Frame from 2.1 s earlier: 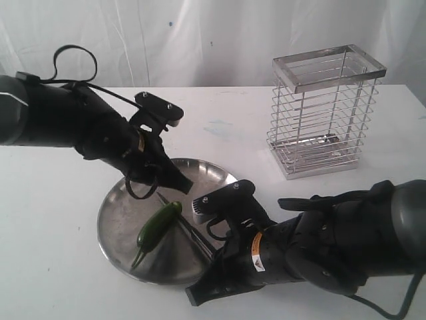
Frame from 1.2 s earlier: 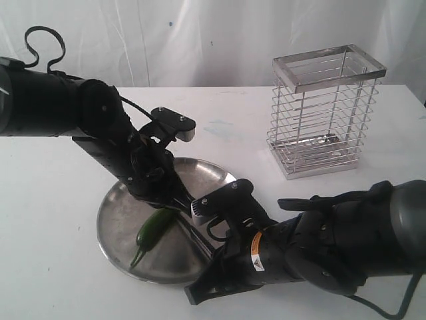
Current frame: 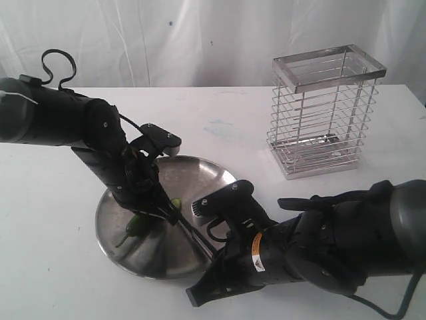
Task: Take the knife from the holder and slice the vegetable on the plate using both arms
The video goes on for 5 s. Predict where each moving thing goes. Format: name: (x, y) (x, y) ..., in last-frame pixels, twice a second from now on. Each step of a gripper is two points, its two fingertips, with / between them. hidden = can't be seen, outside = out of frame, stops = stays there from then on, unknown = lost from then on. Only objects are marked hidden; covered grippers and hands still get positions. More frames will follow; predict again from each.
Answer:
knife: (198, 238) (206, 238) (203, 238) (197, 239) (193, 240) (197, 244) (191, 239) (184, 239) (191, 229) (200, 216) (200, 207)
green chili pepper: (149, 219) (148, 217) (149, 218) (150, 218) (150, 219) (148, 220) (136, 216) (139, 214) (140, 215) stops
left gripper: (172, 224)/(180, 214) (174, 220)/(183, 209) (173, 214)/(181, 204) (175, 204)/(182, 195) (176, 201)/(184, 192) (177, 200)/(185, 191) (164, 202)/(175, 189) (155, 201)/(168, 190) (154, 200)/(167, 190) (155, 198)/(167, 188) (156, 192)/(166, 182)
right gripper: (212, 259)/(218, 254) (220, 260)/(226, 256) (217, 263)/(223, 258) (207, 259)/(213, 255) (201, 258)/(208, 254) (205, 261)/(211, 257) (198, 253)/(204, 249) (190, 252)/(196, 248) (196, 241)/(203, 237) (204, 228)/(211, 224) (204, 218)/(211, 214)

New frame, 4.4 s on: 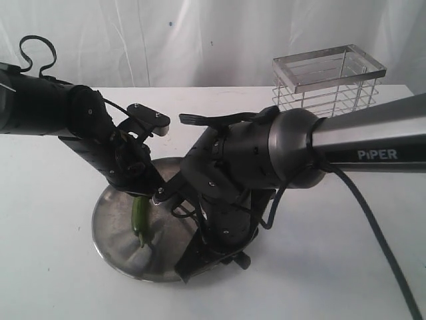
knife: (200, 217) (200, 209) (203, 191) (207, 168) (212, 167) (220, 182) (215, 195) (201, 220) (187, 244) (188, 241) (188, 236)
green chili pepper: (140, 217) (141, 217) (141, 219) (141, 224) (138, 224) (136, 224) (146, 229) stops
left gripper: (155, 199)/(168, 189) (156, 193)/(166, 183) (153, 203)/(165, 190) (150, 224)/(168, 208) (155, 227)/(170, 215) (163, 229)/(171, 219) (174, 227)/(182, 217) (156, 207)/(164, 195) (138, 186)/(146, 174) (140, 193)/(148, 181) (149, 183)/(156, 171)
right gripper: (204, 230)/(211, 226) (204, 220)/(211, 216) (208, 203)/(215, 199) (213, 180)/(220, 176) (218, 180)/(225, 176) (225, 197)/(232, 193) (222, 215)/(229, 211) (209, 239)/(216, 235) (196, 263)/(202, 259) (196, 260)/(203, 256) (195, 254)/(201, 250)

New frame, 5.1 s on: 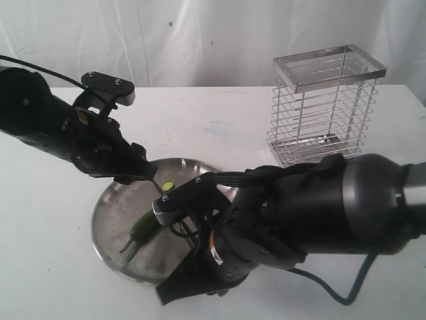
knife: (188, 235) (187, 238) (185, 240) (185, 235) (185, 226) (184, 230) (183, 234) (181, 233) (180, 226) stops
left gripper: (151, 181)/(158, 168) (152, 186)/(159, 173) (154, 191)/(161, 179) (154, 191)/(161, 179) (154, 191)/(161, 179) (154, 191)/(161, 178) (154, 191)/(161, 178) (154, 190)/(161, 177) (153, 189)/(160, 176) (153, 187)/(160, 174) (153, 185)/(160, 172)
right gripper: (194, 253)/(201, 249) (192, 254)/(199, 250) (190, 255)/(197, 251) (189, 251)/(196, 247) (190, 241)/(197, 237) (189, 245)/(196, 241) (188, 248)/(194, 244) (186, 247)/(193, 243) (184, 241)/(191, 237) stops

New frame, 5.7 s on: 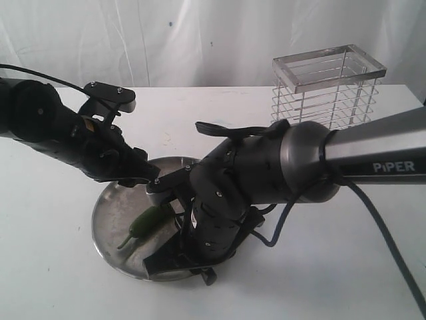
left gripper: (154, 182)/(160, 170) (154, 178)/(161, 166) (155, 174)/(161, 162) (159, 172)/(166, 161) (165, 178)/(171, 167) (166, 178)/(172, 168) (165, 181)/(172, 170) (163, 189)/(171, 179) (164, 188)/(172, 177) (161, 194)/(169, 183) (154, 208)/(164, 198)

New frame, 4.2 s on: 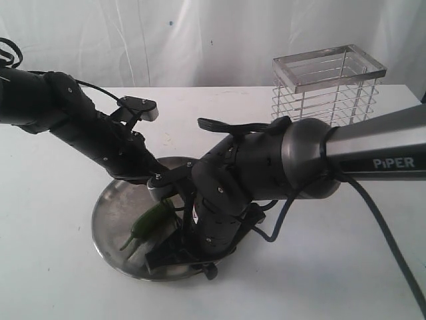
knife: (182, 222) (182, 223) (182, 225) (182, 225) (183, 225) (186, 229) (189, 233) stops
left gripper: (165, 184)/(173, 173) (159, 199)/(168, 188) (153, 211)/(163, 201) (135, 219)/(143, 208) (142, 232)/(155, 219) (146, 232)/(160, 220) (150, 230)/(162, 219) (150, 230)/(163, 219) (148, 226)/(160, 215) (139, 216)/(150, 205) (134, 200)/(141, 188)
right gripper: (186, 237)/(192, 233) (186, 238)/(193, 234) (186, 239)/(193, 235) (186, 239)/(193, 235) (187, 239)/(194, 235) (191, 243)/(197, 239) (194, 248)/(201, 244) stops

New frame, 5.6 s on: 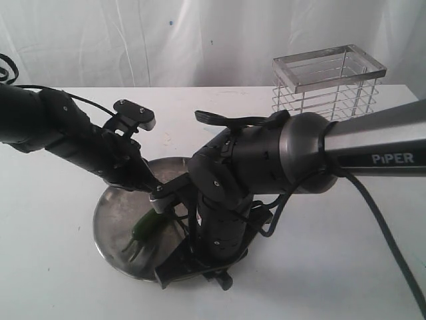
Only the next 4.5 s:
knife: (189, 233) (190, 234) (188, 231) (186, 229) (184, 226) (182, 224) (180, 223) (176, 218) stops
left gripper: (158, 195)/(164, 185) (158, 203)/(166, 193) (156, 202)/(164, 192) (155, 202)/(163, 192) (153, 201)/(162, 191) (149, 200)/(158, 190) (144, 198)/(154, 189) (142, 196)/(151, 186) stops
right gripper: (195, 248)/(202, 244) (196, 249)/(202, 245) (194, 246)/(200, 242) (192, 243)/(198, 239) (190, 241)/(196, 237) (188, 238)/(195, 234) (186, 236)/(193, 232) (183, 232)/(190, 228) stops

